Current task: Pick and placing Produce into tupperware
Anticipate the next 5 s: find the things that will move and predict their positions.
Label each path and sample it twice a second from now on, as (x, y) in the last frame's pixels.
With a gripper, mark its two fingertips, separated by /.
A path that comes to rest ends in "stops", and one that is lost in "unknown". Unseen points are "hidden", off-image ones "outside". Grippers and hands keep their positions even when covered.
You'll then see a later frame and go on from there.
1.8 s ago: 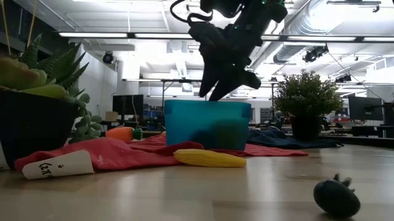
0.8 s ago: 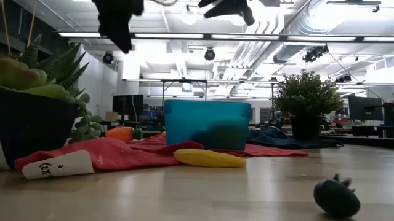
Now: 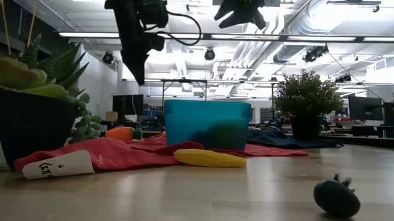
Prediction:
robot's left gripper: (141, 85)/(142, 85) (125, 97)/(126, 94) (115, 112)/(115, 110) (129, 112)/(127, 108) (124, 123)/(121, 123) (124, 126)/(122, 124) (123, 128)/(120, 126) (123, 128)/(120, 127) (122, 129)/(119, 127) (120, 135)/(117, 134) (119, 136)/(117, 136)
robot's right gripper: (214, 20)/(218, 27) (215, 25)/(220, 31) stops

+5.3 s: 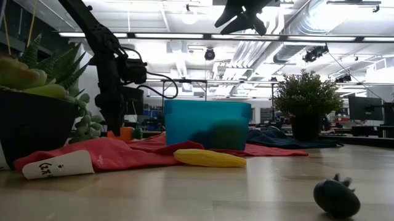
orange toy carrot: (124, 134) (128, 130) (131, 125) (140, 113) (157, 86) (181, 61) (198, 58) (207, 72) (209, 81) hidden hidden
robot's left gripper: (119, 136)/(117, 136) (119, 136)/(118, 136) (119, 136)/(118, 135) (134, 115)/(134, 112) (147, 95)/(146, 89) (175, 68)/(173, 62) (192, 60)/(191, 52) (198, 85)/(197, 78) (204, 90)/(201, 82) (192, 98)/(190, 91) (170, 95)/(170, 91)
robot's right gripper: (215, 27)/(220, 34) (215, 27)/(220, 34) (215, 27)/(220, 34) (215, 28)/(220, 34) (215, 28)/(220, 34) (222, 12)/(226, 19) outside outside/(264, 4) outside/(266, 6) stops

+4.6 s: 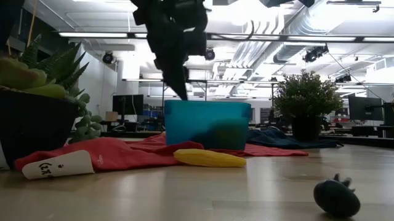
robot's left gripper: (186, 100)/(184, 95) (167, 94)/(168, 90) (170, 97)/(177, 92) (165, 104)/(174, 100) (167, 109)/(174, 106) (165, 122)/(172, 120) (166, 129)/(174, 128) (170, 129)/(177, 127) (167, 135)/(174, 134) (168, 137)/(175, 136) (167, 139)/(175, 137)

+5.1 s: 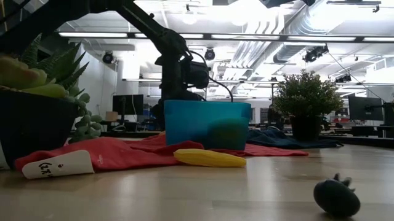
orange-brown toy croissant: (172, 134) (172, 134) (172, 134) (173, 131) (176, 118) (179, 101) (185, 91) (196, 87) (206, 86) hidden hidden
robot's left gripper: (166, 139)/(175, 137) (167, 138)/(174, 137) (166, 140)/(172, 139) (162, 138)/(167, 138) (181, 114)/(187, 112) (179, 99)/(183, 94) (181, 94)/(182, 87) (195, 91)/(197, 82) (207, 90)/(210, 81) (205, 92)/(208, 82) (205, 86)/(207, 78)

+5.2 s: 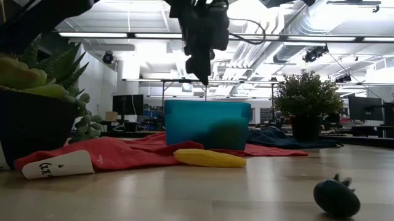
robot's left gripper: (205, 84)/(207, 76) (202, 90)/(208, 85) (207, 89)/(216, 83) (203, 103)/(215, 98) (214, 100)/(227, 95) (214, 102)/(227, 97) (222, 80)/(233, 72) (194, 39)/(201, 30) (185, 32)/(189, 23) (162, 23)/(165, 14) (144, 41)/(147, 29)
robot's right gripper: (261, 0)/(265, 7) outside/(265, 7) (261, 4)/(266, 10) (286, 8)/(289, 14) outside outside outside/(313, 6) (254, 23)/(256, 30) (223, 50)/(228, 56) (216, 53)/(221, 59) (217, 57)/(223, 62)

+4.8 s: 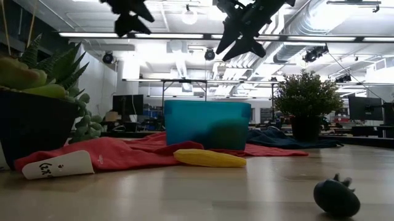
robot's left gripper: (151, 34)/(153, 23) (139, 43)/(142, 30) (139, 42)/(143, 30) (139, 43)/(142, 30) (139, 43)/(142, 30) (139, 43)/(142, 30) (139, 43)/(142, 30) (139, 43)/(142, 30) (137, 45)/(141, 33) stops
robot's right gripper: (216, 54)/(222, 60) (217, 63)/(223, 69) (218, 89)/(222, 91) (216, 111)/(223, 114) (217, 127)/(227, 129) (210, 128)/(221, 131) (210, 129)/(221, 131) (208, 128)/(219, 131) (210, 135)/(220, 137) (214, 137)/(221, 138) (215, 140)/(221, 140)

